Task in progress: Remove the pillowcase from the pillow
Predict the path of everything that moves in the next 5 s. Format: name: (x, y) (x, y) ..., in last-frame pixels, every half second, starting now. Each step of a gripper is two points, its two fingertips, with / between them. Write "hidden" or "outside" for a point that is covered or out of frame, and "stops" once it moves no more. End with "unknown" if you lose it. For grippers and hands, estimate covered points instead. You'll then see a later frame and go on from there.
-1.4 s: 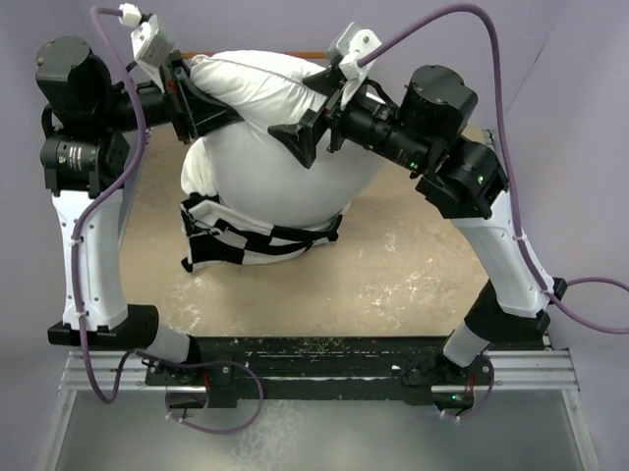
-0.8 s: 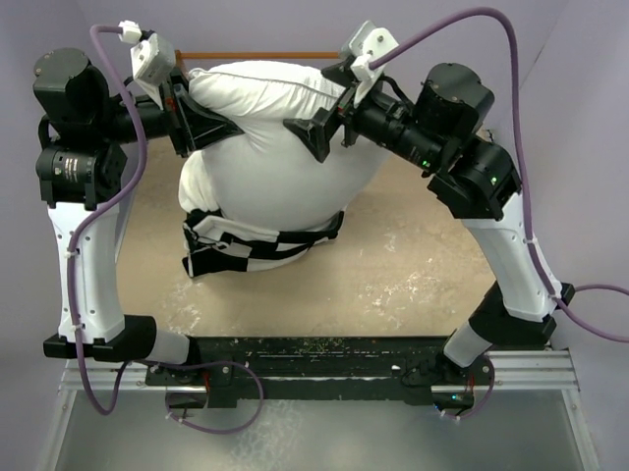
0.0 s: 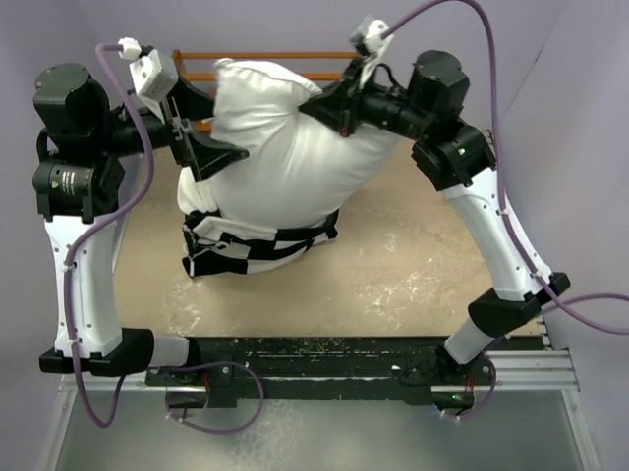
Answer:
white pillow: (285, 159) (299, 152) (313, 144) (338, 136) (352, 129) (315, 146) (287, 149) (280, 152) (272, 139) stops
black-and-white checkered pillowcase: (254, 240) (258, 234) (262, 227) (270, 218) (281, 218) (291, 233) (286, 234) (285, 233) (285, 227) stops
robot's left gripper: (233, 110)/(248, 150) (208, 180)/(229, 210) (218, 184)/(222, 189) (210, 197)/(210, 197) (196, 222)/(210, 238) (175, 115)/(203, 155) (217, 95)/(237, 121) (235, 116)/(235, 116) (207, 95)/(208, 95) (209, 99)/(209, 99) (209, 100)/(210, 101)
robot's right gripper: (302, 101)/(303, 101) (346, 90)/(346, 90) (346, 90)/(346, 90) (394, 81)/(394, 81) (404, 76)/(404, 76) (338, 80)/(338, 79) (267, 92)/(268, 91) (268, 91)/(289, 77) (380, 137)/(399, 138) (339, 180)/(353, 189) (331, 177)/(333, 179)

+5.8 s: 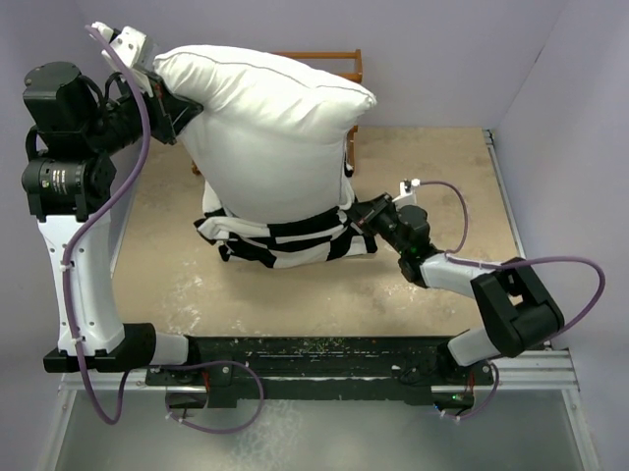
white pillow: (267, 140) (258, 134) (249, 120) (260, 122) (295, 136) (299, 150) (324, 144) (348, 134) (344, 142) (352, 141) (359, 127)
black-and-white checkered pillowcase: (283, 234) (279, 233) (266, 231) (259, 230) (263, 230) (262, 235) (269, 225) (278, 216) (277, 224) (281, 228) (276, 221)
robot's left gripper: (197, 100)/(198, 101) (168, 90)/(169, 90) (160, 58)/(161, 58) (187, 54)/(188, 54) (258, 78)/(259, 78) (283, 121)/(284, 122) (263, 100)/(286, 141) (197, 184)/(218, 212) (201, 198)/(220, 224) (219, 209)/(228, 223) (210, 219)/(210, 219)
robot's right gripper: (344, 207)/(344, 207) (348, 215)/(349, 216) (334, 219)/(334, 220) (333, 201)/(358, 207) (403, 79)/(453, 62) (315, 123)/(348, 91) (331, 104)/(332, 103) (384, 96)/(385, 95) (381, 105)/(381, 104) (392, 110)/(392, 109) (422, 75)/(422, 75)

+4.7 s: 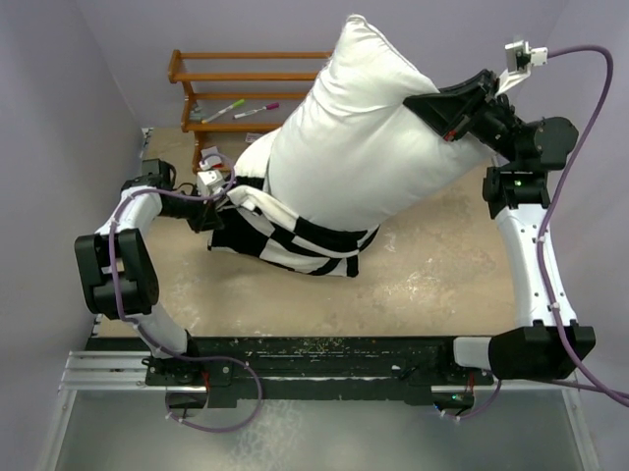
white pillow: (359, 137) (360, 118) (361, 122) (354, 123) (355, 121) (391, 106) (498, 95) (458, 136) (394, 155) (322, 205) (320, 216)
black-and-white checkered pillowcase: (287, 228) (266, 214) (240, 219) (224, 224) (223, 228) (218, 230) (218, 228) (262, 235) (268, 236) stops
robot's left gripper: (225, 225)/(225, 225) (187, 212)/(187, 212) (152, 219)/(152, 219) (130, 223)/(130, 223) (133, 235)/(133, 235) (109, 254)/(109, 254) (159, 171)/(159, 171) (235, 164)/(254, 191) (214, 174)/(235, 203) (156, 172)/(184, 189) (143, 175)/(172, 190)
robot's right gripper: (408, 96)/(408, 96) (439, 57)/(440, 57) (470, 64)/(470, 64) (480, 65)/(480, 65) (482, 59)/(482, 59) (584, 13)/(584, 13) (598, 8)/(598, 8) (519, 96)/(519, 96) (405, 119)/(406, 119) (247, 249)/(248, 249) (201, 227)/(236, 225)

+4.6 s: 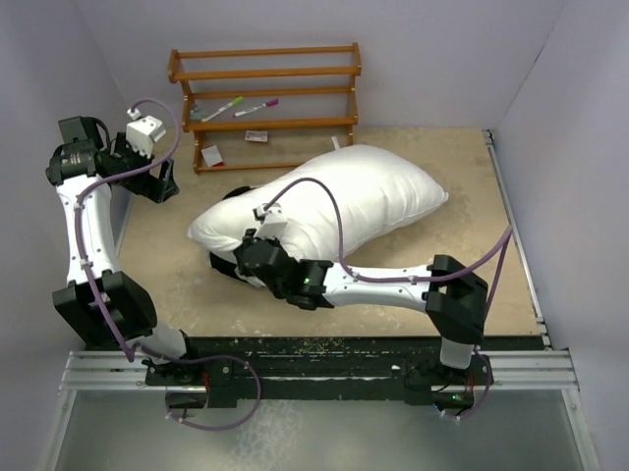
white pillow: (320, 206) (320, 220) (319, 235) (319, 248) stops
black-and-white checkered pillowcase: (267, 235) (267, 232) (266, 226) (263, 218) stops
robot's left gripper: (151, 173)/(179, 189) (143, 174)/(172, 189) (145, 170)/(174, 180) (172, 203)/(200, 209) (198, 225)/(225, 234) (184, 232)/(216, 239) (188, 248)/(219, 254) stops
robot's right gripper: (239, 247)/(242, 247) (198, 228)/(234, 220) (226, 218)/(256, 196) (381, 181)/(418, 187) (453, 216)/(487, 237) (452, 227)/(485, 246) (438, 233)/(473, 245) (443, 243)/(478, 257) (433, 245)/(471, 252) stops

